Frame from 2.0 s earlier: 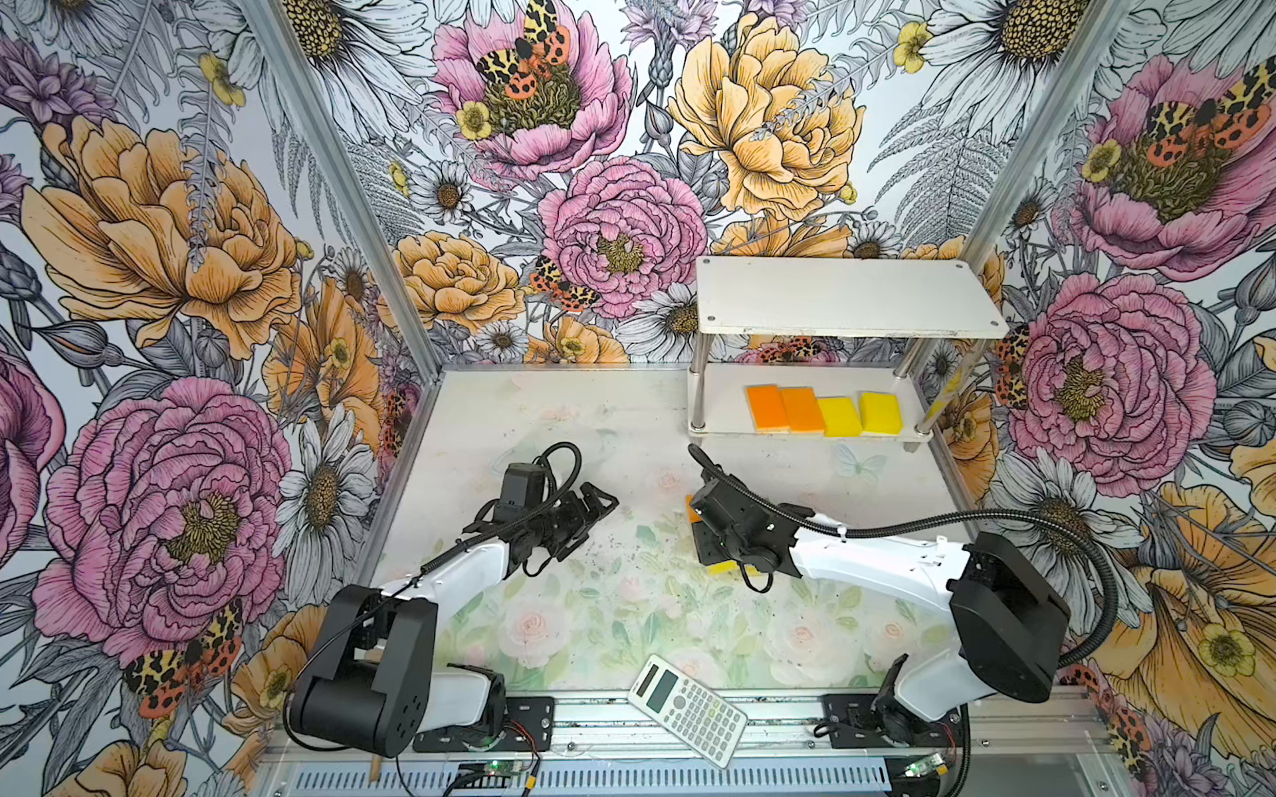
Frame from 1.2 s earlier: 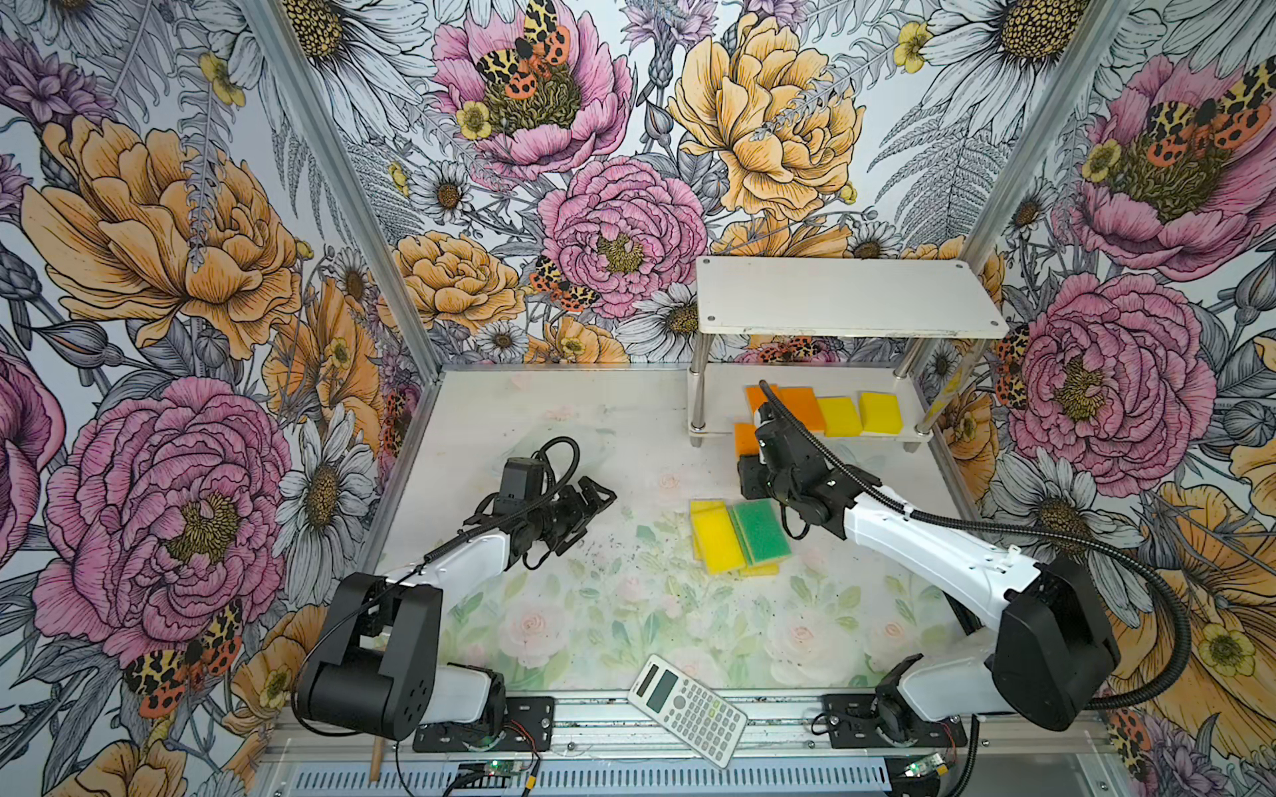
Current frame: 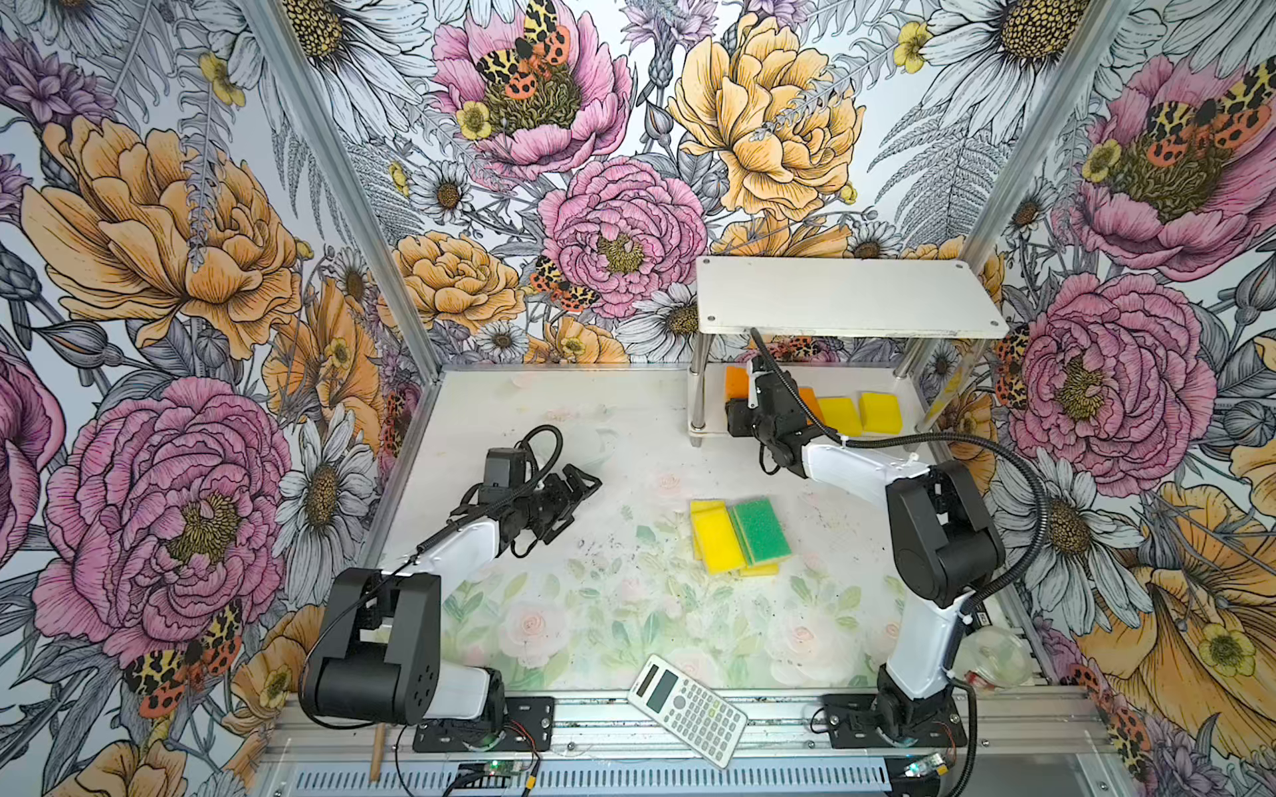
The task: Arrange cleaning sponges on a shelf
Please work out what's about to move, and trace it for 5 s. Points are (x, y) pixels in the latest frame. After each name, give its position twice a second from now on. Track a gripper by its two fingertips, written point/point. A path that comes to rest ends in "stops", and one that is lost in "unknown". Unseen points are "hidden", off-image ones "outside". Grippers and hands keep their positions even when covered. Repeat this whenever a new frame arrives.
robot's left gripper: (573, 517)/(600, 483) (572, 516)/(598, 483) (571, 517)/(597, 483) (569, 516)/(595, 482) (569, 517)/(595, 483) (569, 517)/(595, 483) (569, 517)/(595, 483) (574, 510)/(601, 476) (584, 511)/(612, 479) (593, 506)/(622, 475) (615, 508)/(646, 480)
robot's right gripper: (727, 405)/(750, 405) (721, 408)/(743, 407) (717, 406)/(740, 405) (716, 409)/(741, 407) (714, 409)/(742, 408) (712, 409)/(744, 408) (716, 406)/(749, 405) (719, 415)/(757, 410) (727, 473)/(769, 465) (740, 503)/(783, 496) (748, 506)/(792, 501)

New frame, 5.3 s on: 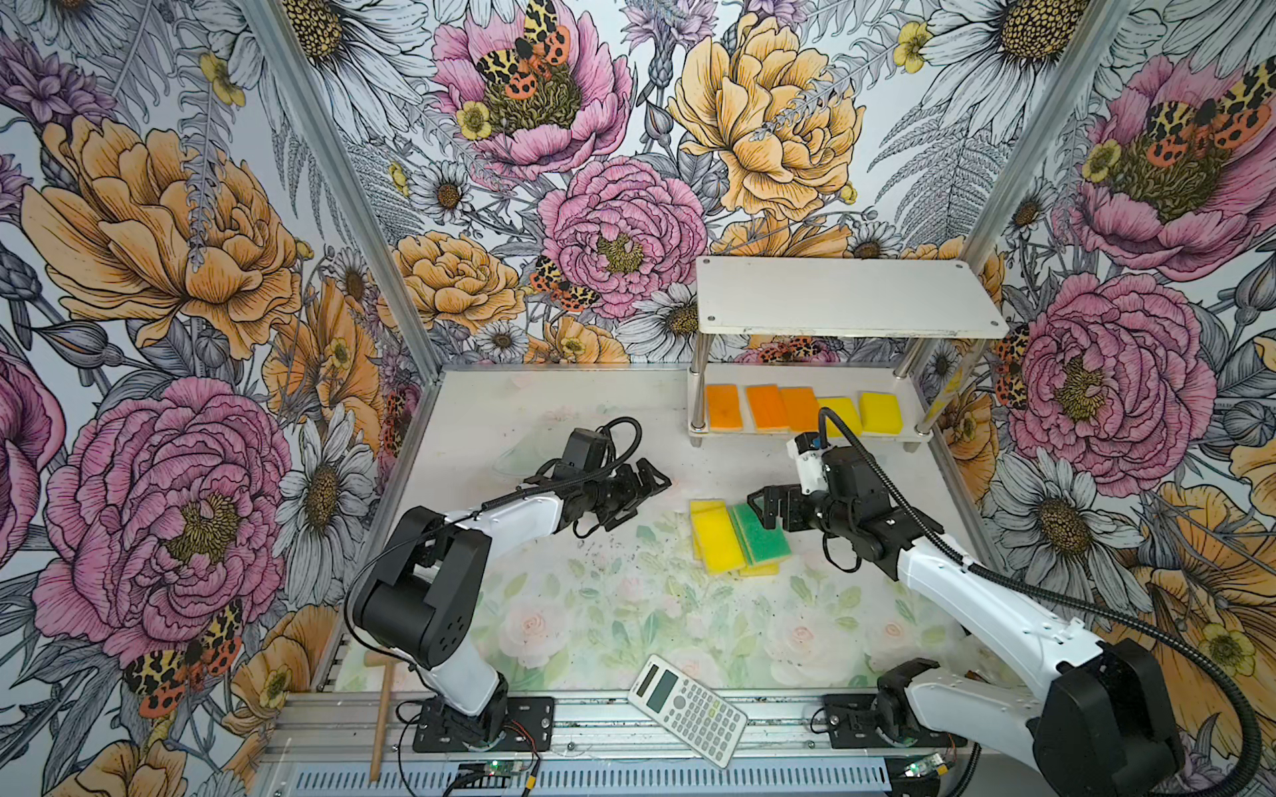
robot's left gripper: (637, 510)/(669, 483) (640, 510)/(671, 482) (632, 508)/(661, 479) (621, 503)/(648, 473) (608, 504)/(633, 473) (606, 501)/(631, 469) (606, 501)/(630, 469) (605, 501)/(630, 470) (602, 503)/(627, 471) (608, 512)/(634, 480) (615, 510)/(641, 480)
robot's right gripper: (748, 500)/(792, 496) (740, 501)/(781, 498) (794, 463)/(838, 478) (825, 438)/(850, 458) (824, 431)/(844, 449) (823, 416)/(842, 434) (820, 416)/(838, 434) (820, 412)/(837, 430) (818, 419)/(843, 441) (762, 471)/(797, 478) (743, 521)/(787, 523)

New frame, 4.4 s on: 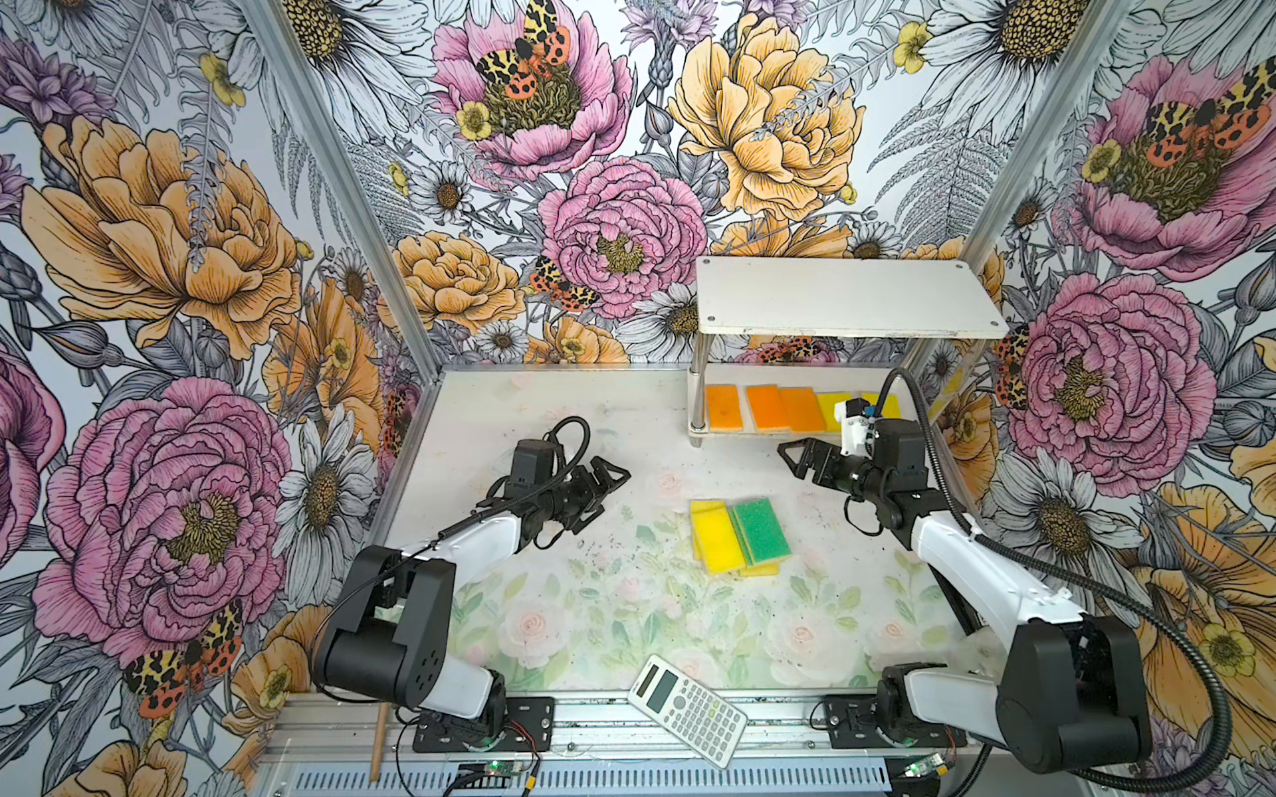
green scouring sponge: (762, 530) (762, 530) (762, 530) (762, 530) (762, 530) (762, 530) (762, 530) (763, 528) (762, 518) (783, 456) (845, 365)
robot's right gripper: (781, 448)/(814, 458) (743, 515)/(785, 517) (743, 530)/(789, 530) (739, 530)/(784, 529) (741, 539)/(782, 534) (748, 547)/(790, 540) (753, 551)/(791, 542) (759, 549)/(792, 541) (758, 538)/(788, 531) (772, 486)/(803, 480) (835, 394)/(874, 390)

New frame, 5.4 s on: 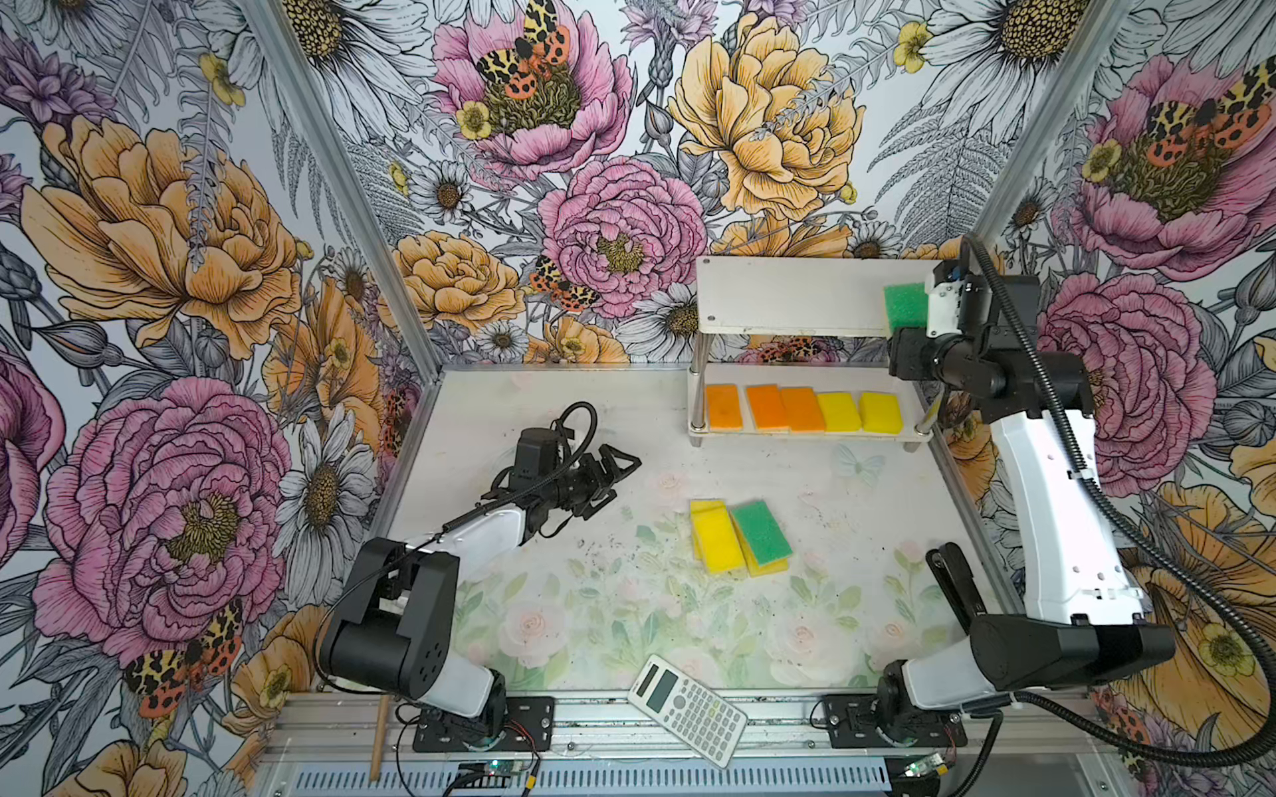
green scouring sponge: (907, 313) (960, 282) (965, 278) (964, 278) (959, 285) (947, 299) stops
robot's right gripper: (892, 345)/(934, 345) (943, 311)/(984, 313) (951, 305)/(986, 310) (943, 303)/(979, 309) (937, 308)/(974, 314) (928, 306)/(971, 312) (920, 304)/(975, 311) (932, 301)/(993, 307) (918, 337)/(979, 343) (795, 453)/(844, 451) (760, 543)/(808, 535)

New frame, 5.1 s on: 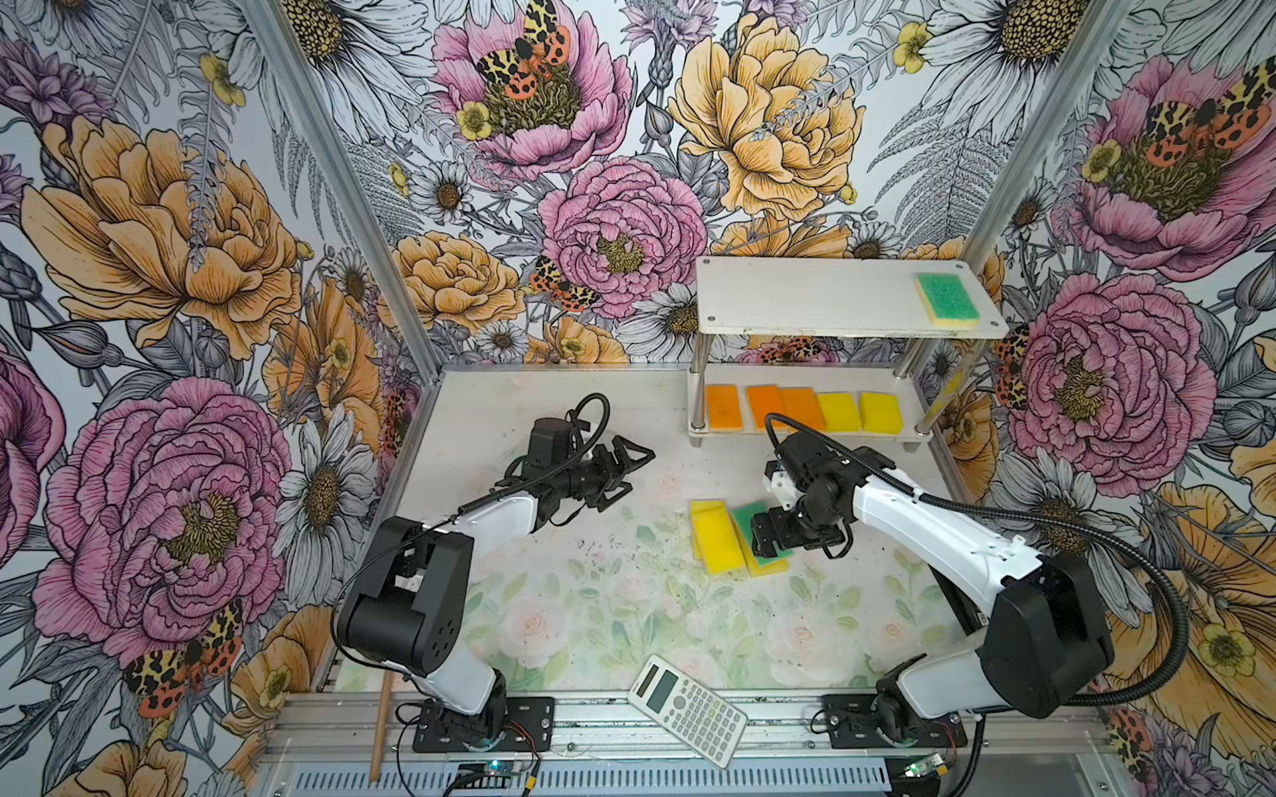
green scouring sponge: (760, 532) (760, 532) (760, 532) (763, 531) (768, 530) (773, 523) (780, 513) (799, 467) (827, 383) (893, 301) (925, 289)
robot's right gripper: (757, 551)/(804, 542) (755, 556)/(803, 545) (752, 554)/(799, 543) (750, 550)/(794, 539) (754, 547)/(790, 538) (762, 541)/(789, 535) (770, 528)/(797, 524) (776, 493)/(804, 491) (822, 412)/(857, 407) (881, 332)/(920, 330) (909, 318)/(946, 318)

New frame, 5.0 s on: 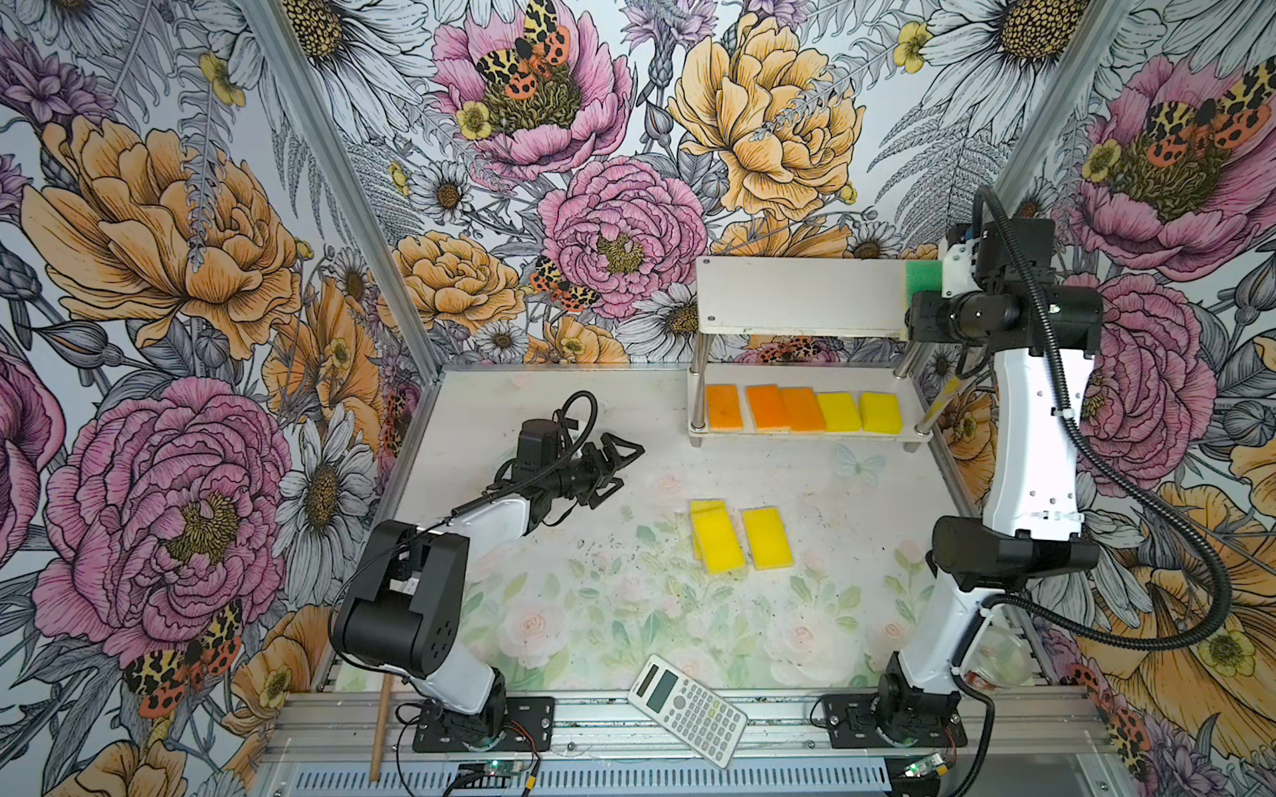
green scouring sponge: (925, 289) (915, 276) (908, 272) (905, 275) (901, 277) (889, 299) stops
robot's right gripper: (909, 318)/(946, 318) (901, 300)/(936, 299) (891, 298)/(924, 298) (886, 300)/(921, 302) (882, 301)/(920, 303) (879, 302)/(920, 305) (882, 302)/(920, 305) (881, 301)/(922, 305) (880, 295)/(927, 299) (894, 290)/(954, 297) (814, 433)/(872, 432)

